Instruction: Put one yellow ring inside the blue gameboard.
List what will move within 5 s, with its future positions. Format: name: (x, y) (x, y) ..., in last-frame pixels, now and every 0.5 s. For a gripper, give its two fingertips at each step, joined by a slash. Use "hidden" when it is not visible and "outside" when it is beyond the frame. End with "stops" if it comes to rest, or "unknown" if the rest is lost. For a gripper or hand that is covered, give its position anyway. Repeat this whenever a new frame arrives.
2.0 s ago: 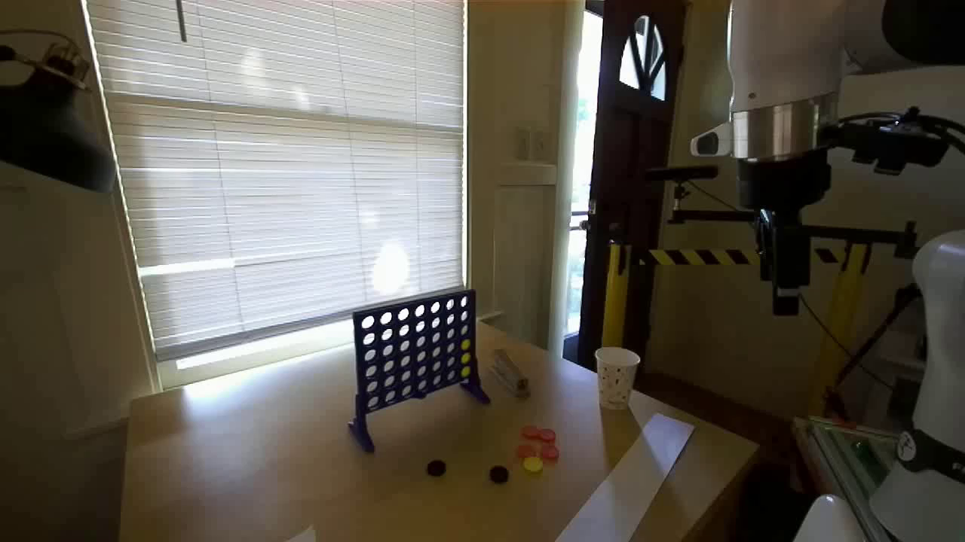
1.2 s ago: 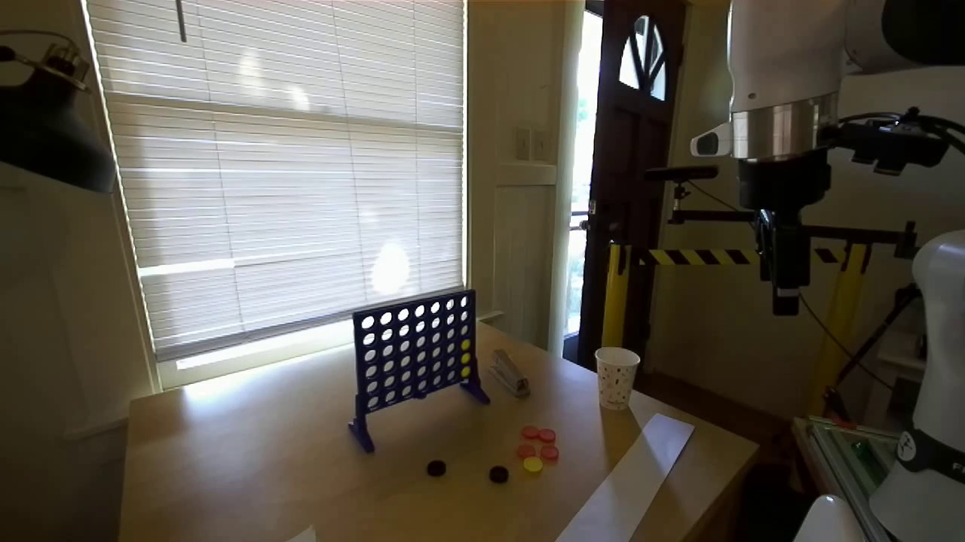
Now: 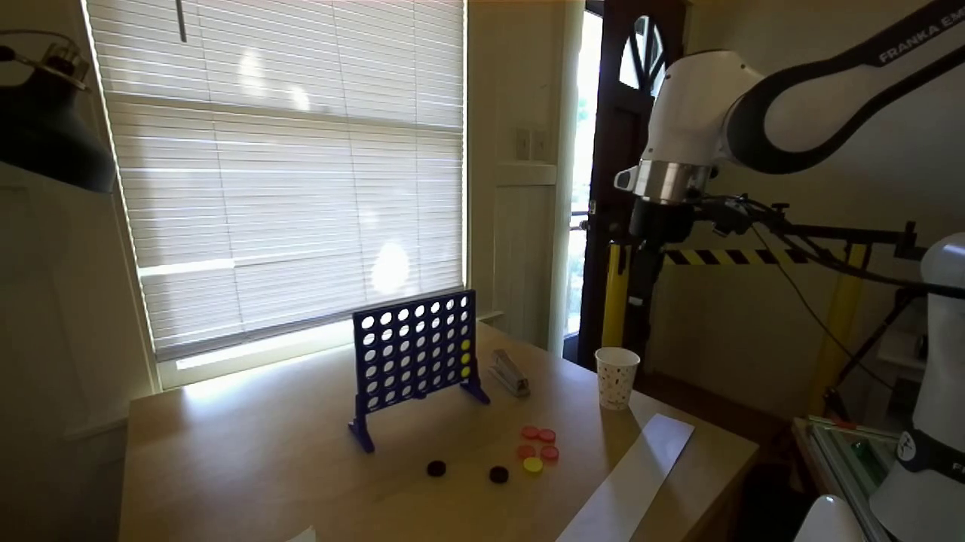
gripper: (639, 300)/(630, 317) (624, 335)/(620, 357) (624, 334)/(619, 356) (600, 351)/(592, 373) (587, 390)/(580, 414) (567, 413)/(564, 438) (553, 436)/(548, 462) (542, 449)/(537, 476) (537, 451)/(532, 478) (535, 442)/(529, 468) (528, 446)/(523, 472)

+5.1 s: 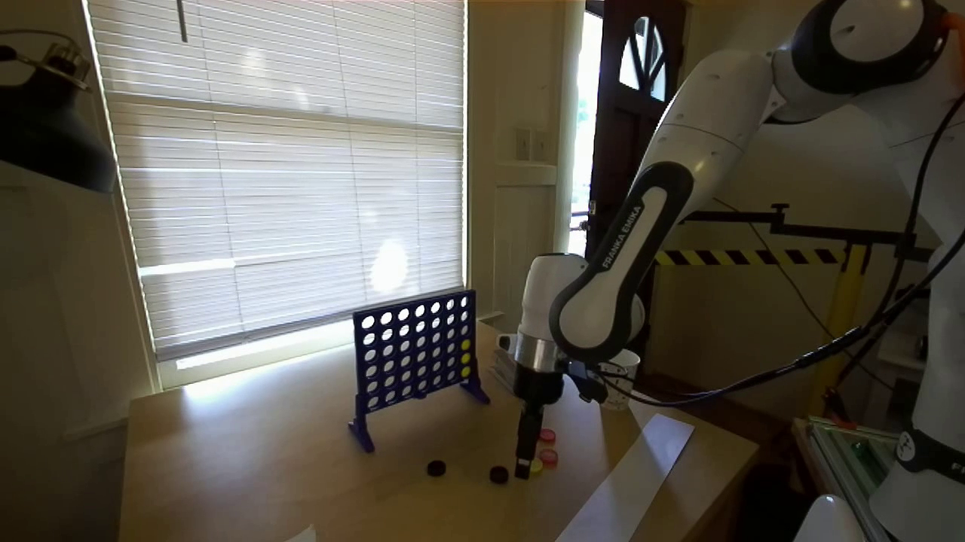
yellow ring: (532, 465) (532, 465) (532, 465) (532, 465) (532, 465) (532, 466) (532, 466) (529, 454) (520, 410) (516, 358) (516, 316)
gripper: (527, 447)/(522, 474) (528, 451)/(525, 478) (530, 450)/(525, 478) (531, 444)/(526, 471) (532, 449)/(527, 477) (531, 455)/(527, 478) (530, 458)/(529, 469) (527, 452)/(525, 462) (519, 405)/(517, 415) (514, 350)/(510, 358) (515, 309)/(510, 315)

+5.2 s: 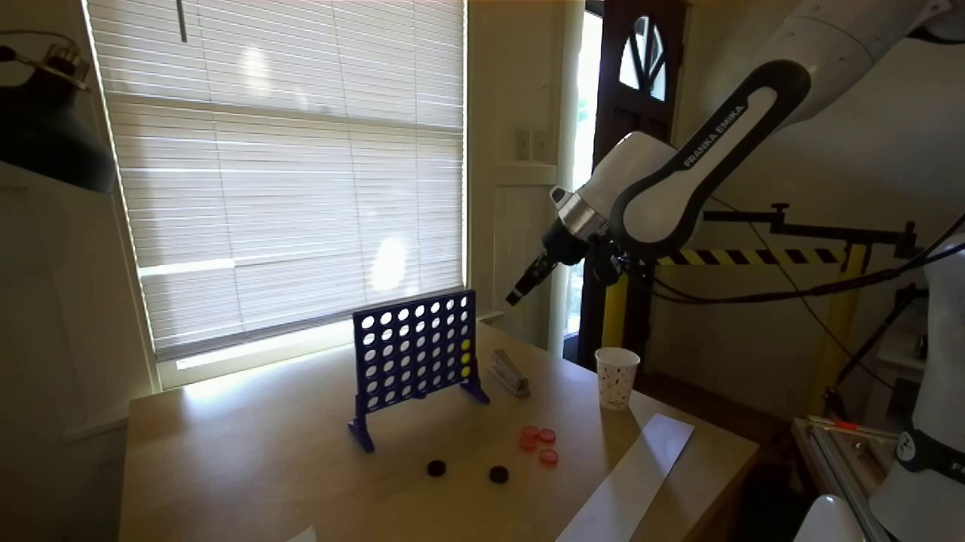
yellow ring: (516, 300) (516, 300) (517, 288) (512, 277) (501, 271) (492, 271) (485, 272) (478, 275) (474, 278) stops
gripper: (515, 297)/(510, 302) (516, 295)/(511, 301) (516, 285)/(511, 290) (515, 273)/(509, 278) (503, 266)/(496, 270) (492, 264)/(485, 269) (486, 265)/(479, 270) (480, 267)/(473, 273) (475, 270)/(469, 276) stops

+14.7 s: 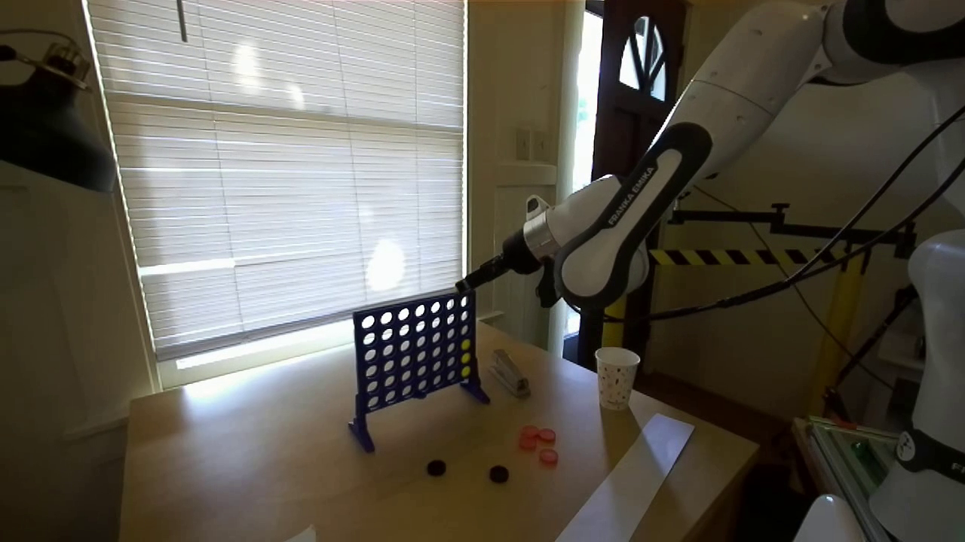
gripper: (481, 275)/(459, 288) (493, 274)/(472, 286) (491, 266)/(475, 275) (478, 264)/(474, 266) (476, 264)/(476, 264) (471, 266)/(471, 266) (467, 266)/(467, 266) (465, 271)/(465, 271) stops

